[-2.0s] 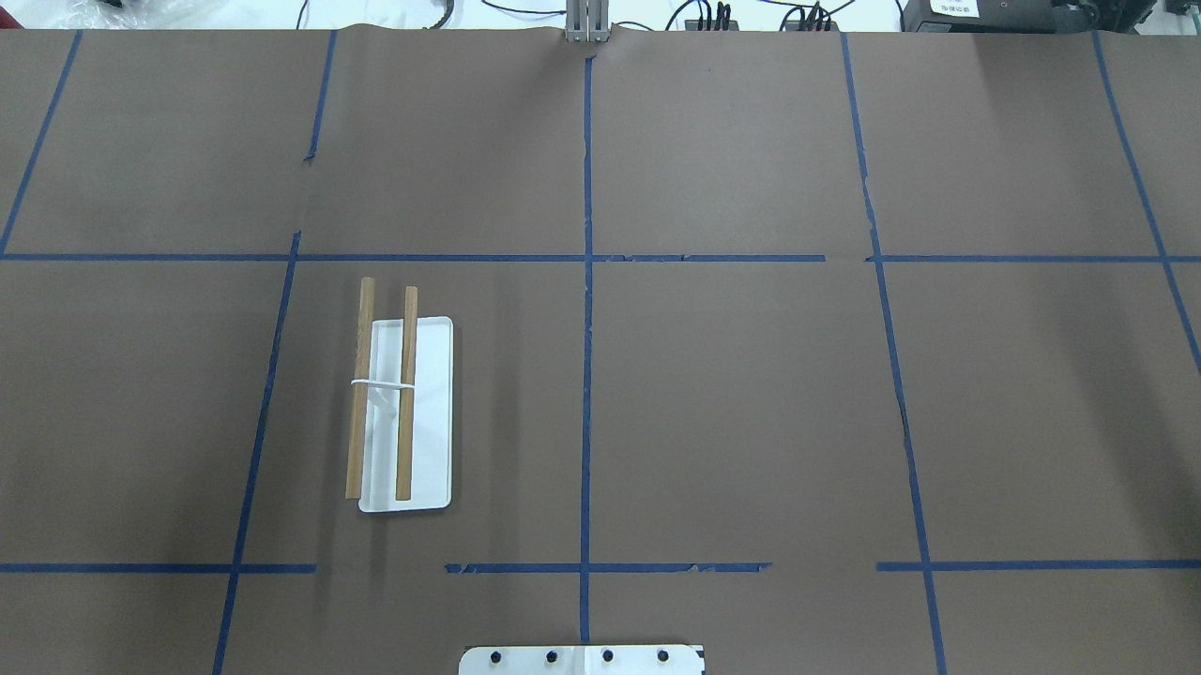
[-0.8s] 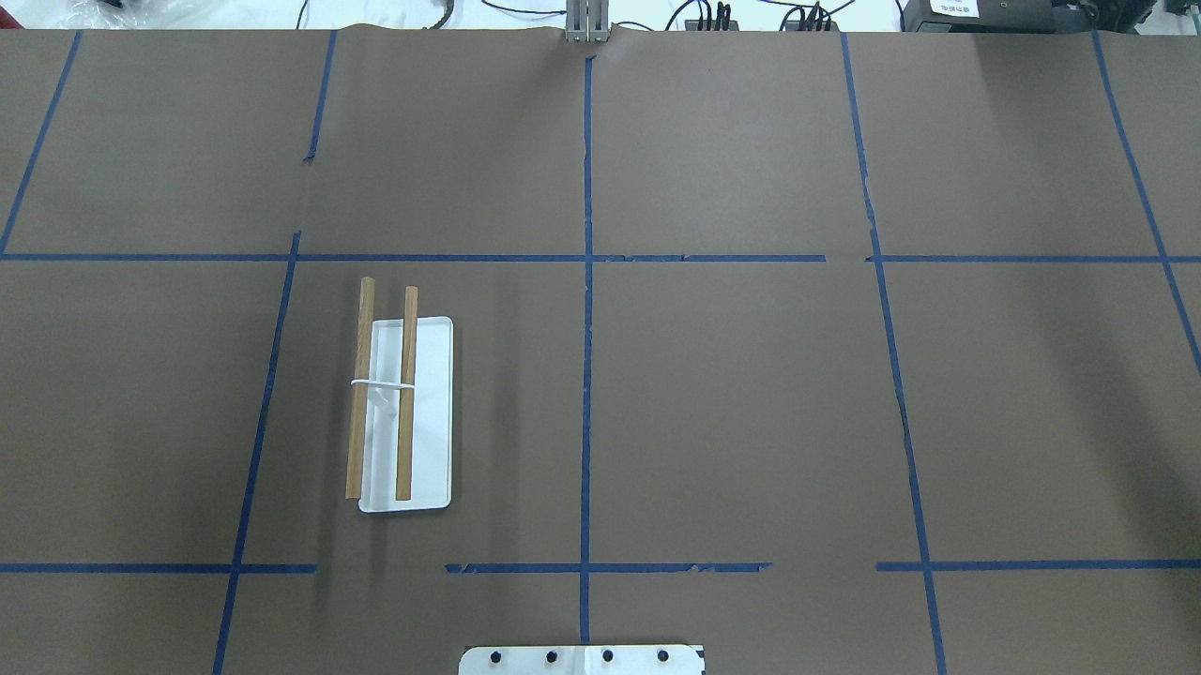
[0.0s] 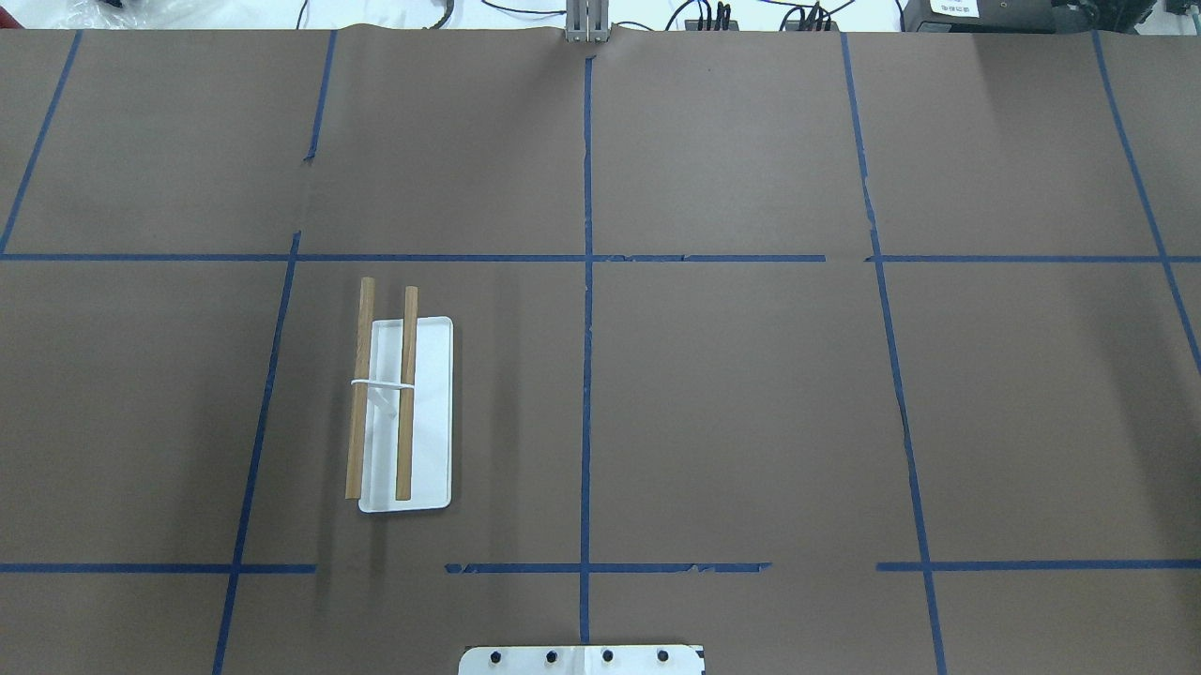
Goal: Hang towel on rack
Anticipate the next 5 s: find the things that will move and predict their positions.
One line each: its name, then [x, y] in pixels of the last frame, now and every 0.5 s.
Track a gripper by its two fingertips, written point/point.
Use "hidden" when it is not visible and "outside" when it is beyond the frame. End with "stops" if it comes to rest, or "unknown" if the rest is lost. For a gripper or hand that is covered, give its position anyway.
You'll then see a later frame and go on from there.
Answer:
purple towel: hidden hidden hidden hidden hidden hidden hidden hidden hidden [857, 247] [757, 276]
robot's left gripper: outside outside outside outside outside outside outside outside outside [79, 58]/[145, 54] [313, 139]/[368, 112]
robot's right gripper: outside outside outside outside outside outside outside outside [1102, 179]/[1104, 177] [866, 193]/[867, 192] [706, 216]/[708, 214]

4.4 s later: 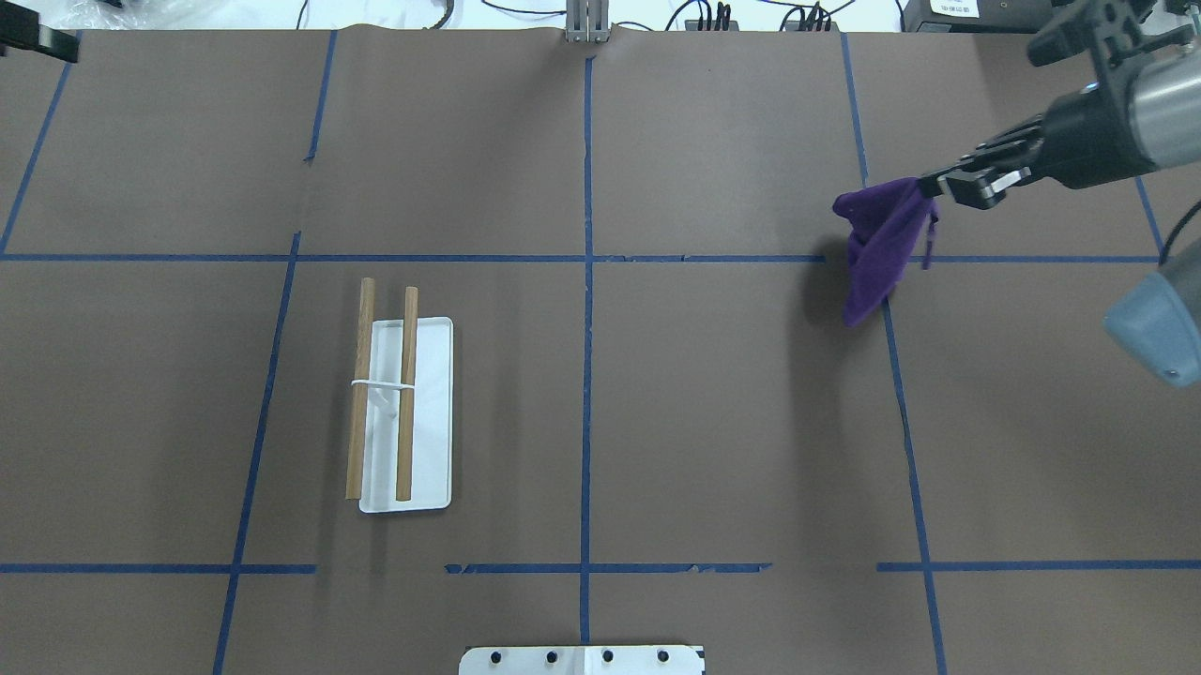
purple towel: [880, 240] [779, 269] [679, 298] [595, 323] [596, 323] [597, 324] [598, 325] [597, 330] [537, 353] [464, 370] [375, 341]
robot's left gripper: [14, 46]/[83, 51] [279, 122]/[332, 100] [395, 184]/[449, 144] [470, 250]/[514, 208] [520, 306]/[564, 264] [545, 317]/[578, 285] [556, 294]/[558, 293] [556, 294]/[557, 293] [508, 299]/[509, 298] [369, 317]/[371, 316] [249, 309]/[250, 309]
robot's right gripper: [915, 186]/[916, 185] [734, 210]/[735, 208] [645, 239]/[646, 236] [606, 259]/[608, 256] [600, 260]/[602, 258] [600, 261]/[602, 258] [602, 260]/[604, 257] [608, 271]/[612, 265] [667, 292]/[717, 247] [802, 265]/[864, 222] [993, 250]/[1048, 198]

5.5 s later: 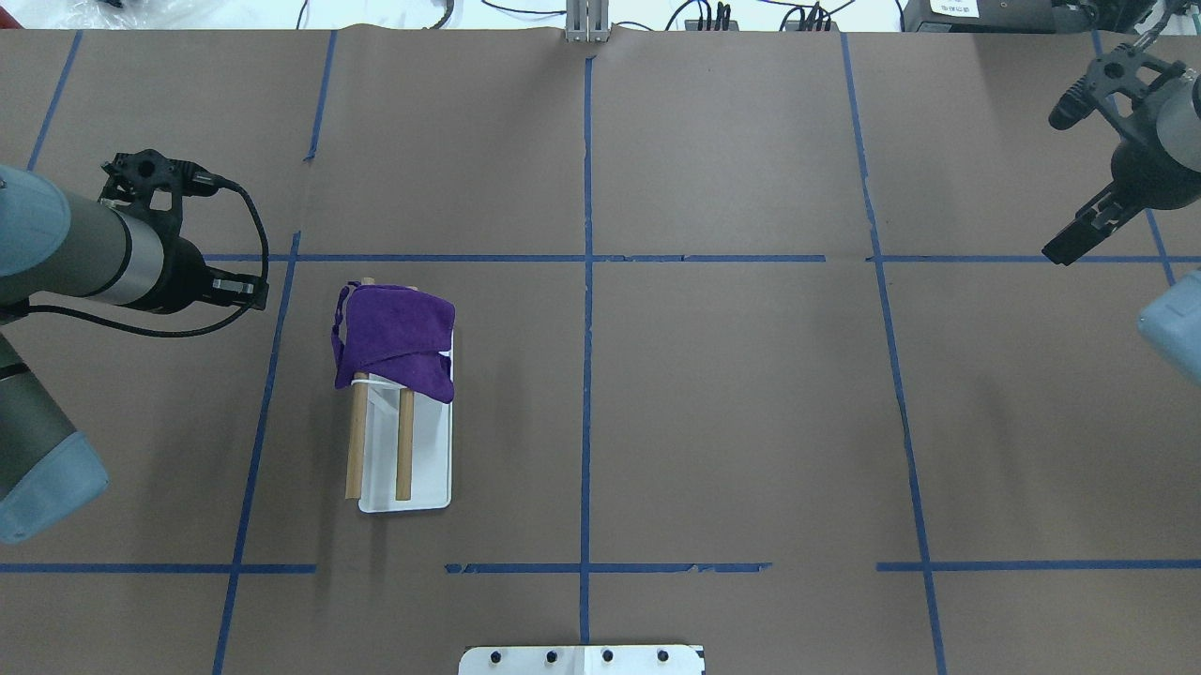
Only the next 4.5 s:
robot's left gripper: [218, 293]/[255, 298] [62, 216]/[136, 244] outside outside outside outside outside outside outside outside
robot's right gripper: [1052, 252]/[1110, 201] outside outside outside outside outside stops

